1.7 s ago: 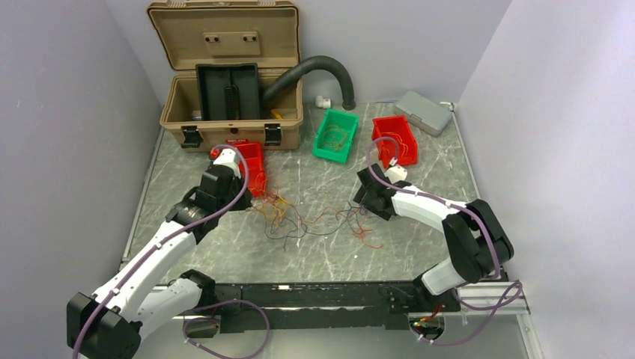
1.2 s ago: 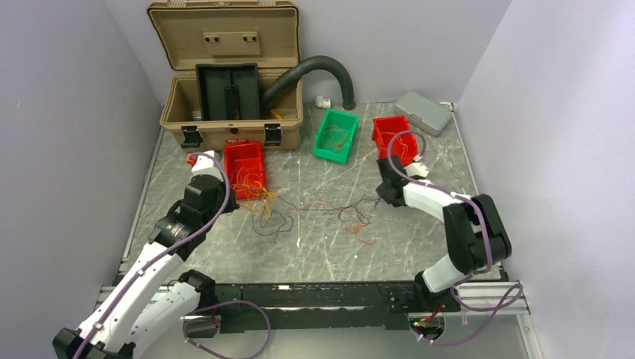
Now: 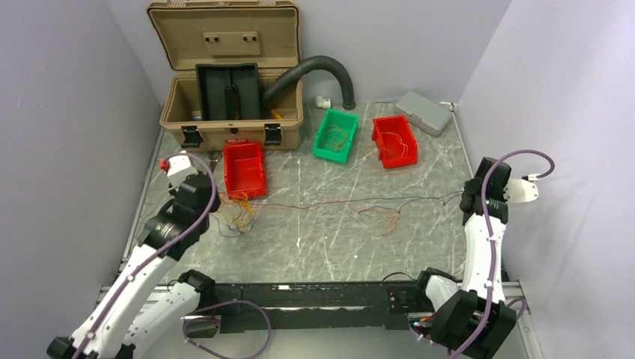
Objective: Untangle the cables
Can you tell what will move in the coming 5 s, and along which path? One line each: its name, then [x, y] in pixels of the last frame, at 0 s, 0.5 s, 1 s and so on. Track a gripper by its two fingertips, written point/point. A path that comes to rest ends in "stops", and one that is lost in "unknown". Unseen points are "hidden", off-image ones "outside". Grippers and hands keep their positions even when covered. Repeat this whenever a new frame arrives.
tangle of orange, yellow and dark cables: [248, 210] [257, 210] [262, 210] [263, 211] [266, 212] stops
thin purple cable: [373, 201] [372, 152] [374, 112] [381, 107] [385, 132] [389, 158] [391, 208] [392, 220] stops
robot's left gripper: [199, 194]/[210, 189] [257, 178]/[283, 183] [319, 144]/[340, 157] [315, 178]/[322, 179] [281, 203]/[284, 202] [262, 196]/[266, 196] [262, 198]/[265, 199] [268, 195]/[272, 196] [264, 196]/[272, 198] [265, 196]/[276, 198] [275, 197]/[288, 201]
robot's right gripper: [477, 189]/[478, 189] [421, 123]/[421, 123] [397, 73]/[397, 73] [420, 43]/[420, 44] [531, 35]/[531, 35] [452, 107]/[452, 107] [432, 172]/[451, 187] [349, 182]/[368, 177] [341, 179]/[365, 172] [334, 202]/[355, 192] [415, 195]/[441, 213]

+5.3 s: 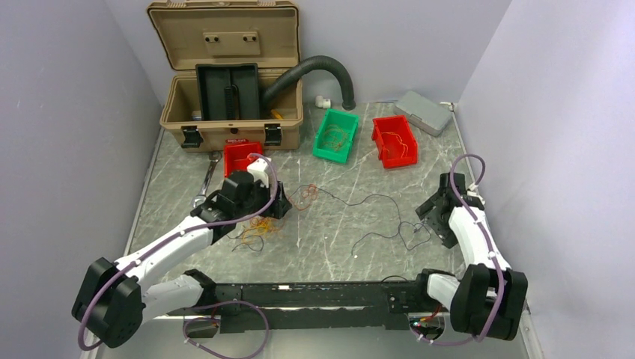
thin purple cable: [391, 223] [393, 223] [404, 182] [352, 145] [324, 144] [290, 146] [258, 135] [258, 155] [259, 166] stops
robot's left gripper: [272, 200]/[291, 205] [272, 198]/[291, 204] [278, 204]/[297, 210] [267, 188]/[290, 194] [254, 186]/[278, 186] [212, 162]/[241, 158] [192, 164]/[222, 156] [189, 170]/[218, 161] [196, 172]/[223, 163] [212, 173]/[236, 163] [217, 174]/[240, 163]
robot's right gripper: [424, 220]/[444, 242] [432, 228]/[434, 230] [472, 151]/[472, 152] [365, 66]/[365, 66] [313, 77]/[314, 77] [268, 94]/[268, 94] [229, 109]/[229, 109] [226, 128]/[226, 128] [231, 150]/[247, 144] [267, 141]/[287, 137] [298, 164]/[316, 164]

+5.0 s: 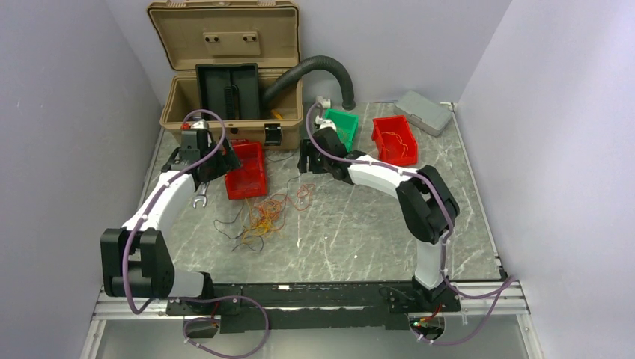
tangle of orange, yellow and dark cables: [266, 216] [266, 216] [266, 216] [290, 215] [309, 217] stops
thin purple cable: [259, 167] [262, 167] [281, 171] [293, 179] [299, 186] stops
robot's left gripper: [217, 174]/[240, 163] [219, 185]/[242, 172] [231, 178]/[255, 169] [243, 175]/[268, 171] [254, 168]/[279, 167] [266, 181]/[288, 173] [264, 183]/[283, 166] [243, 190]/[263, 176] [251, 201]/[264, 192] [253, 195]/[260, 189] [258, 192]/[258, 192]
robot's right gripper: [299, 165]/[317, 165] [297, 159]/[311, 159] [321, 168]/[321, 168] [348, 166]/[348, 166] [344, 162]/[345, 162] [342, 164]/[342, 164] [342, 169]/[342, 169] [347, 170]/[347, 170] [347, 176]/[347, 176] stops

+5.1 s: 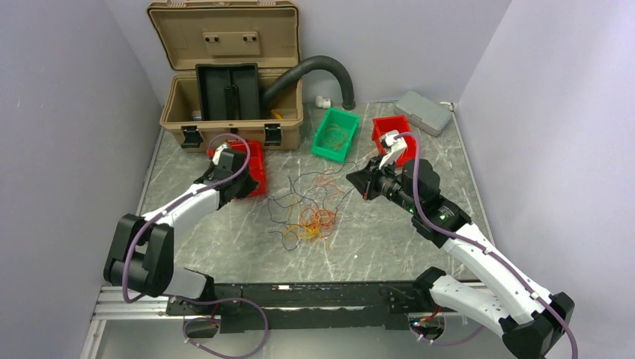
tangle of orange, yellow and dark cables: [311, 217] [323, 218] [340, 222] [347, 224] [347, 224] [345, 224] [334, 217] [323, 217] [318, 214] [308, 213] [300, 213]
thin purple cable: [302, 188] [329, 190] [351, 200] [355, 205] [355, 203] [347, 200] [324, 197] [322, 201] [333, 193] [347, 172] [367, 146]
robot's left gripper: [256, 186]/[256, 186] [228, 167]/[228, 167] [221, 161]/[221, 161] [267, 182]/[288, 176] [305, 210]/[322, 212] [307, 212]/[307, 212] [201, 156]/[201, 156] [169, 150]/[169, 150] [151, 153]/[151, 153] [151, 157]/[151, 157] [236, 161]/[236, 161]
robot's right gripper: [347, 175]/[348, 175] [401, 178]/[401, 178] [434, 182]/[434, 182] [411, 177]/[411, 177] [407, 176]/[407, 176] [410, 177]/[410, 177] [440, 188]/[440, 188] [459, 193]/[459, 193] [468, 156]/[469, 156] [474, 97]/[474, 98] [408, 88]/[408, 88]

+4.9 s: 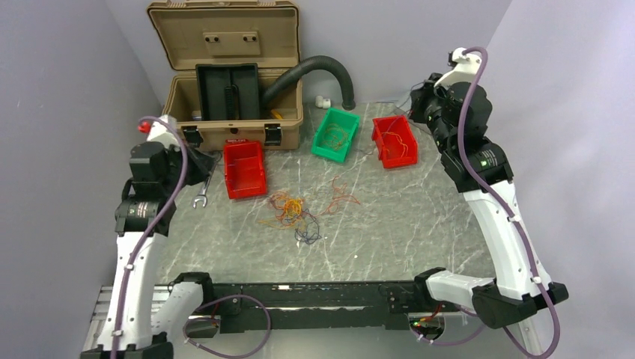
thin purple cable: [357, 156] [397, 115] [396, 97] [335, 103] [276, 111] [246, 126] [241, 136] [241, 150] [248, 172] stops
robot's left gripper: [215, 158]/[215, 158] [307, 194]/[307, 194] [354, 209]/[378, 234] [239, 171]/[272, 176] [187, 180]/[222, 173] [173, 184]/[208, 174] [174, 180]/[209, 171] [180, 176]/[213, 167] [187, 173]/[218, 164] [194, 177]/[224, 168] [205, 183]/[230, 171]
robot's right gripper: [414, 91]/[414, 91] [422, 52]/[422, 52] [425, 43]/[425, 43] [343, 65]/[343, 65] [284, 79]/[285, 79] [245, 82]/[245, 82] [232, 94]/[232, 94] [242, 111]/[242, 111] [246, 158]/[246, 158] [240, 161]/[246, 157] [249, 150]/[262, 139]

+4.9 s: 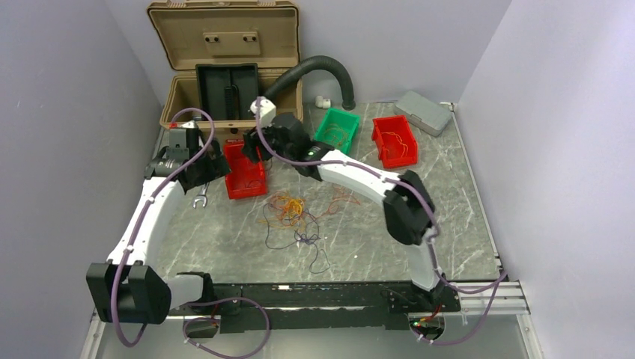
tangle of orange, yellow and dark cables: [298, 219] [298, 219] [298, 219] [298, 219] [298, 219] [298, 219] [298, 219] [298, 219] [298, 219] [301, 218] [328, 210]
red plastic bin: [245, 170] [245, 170] [236, 172] [219, 177] [217, 180] [217, 181] [226, 178] [235, 176] stops
robot's left gripper: [200, 181]/[227, 170] [217, 182]/[233, 174] [222, 186]/[224, 185] [205, 192]/[209, 190] [192, 196]/[217, 182] [195, 194]/[218, 181] [214, 185]/[215, 185] [219, 182]/[220, 182] [201, 185]/[229, 177] [230, 153]/[259, 149] [263, 169]/[288, 168]
robot's right gripper: [241, 151]/[254, 142] [287, 163]/[301, 154] [309, 172]/[324, 165] [316, 180]/[331, 173] [325, 186]/[341, 181] [322, 190]/[338, 184] [320, 192]/[335, 187] [319, 194]/[334, 188] [317, 200]/[334, 193] [292, 224]/[312, 210] [342, 214]/[342, 214]

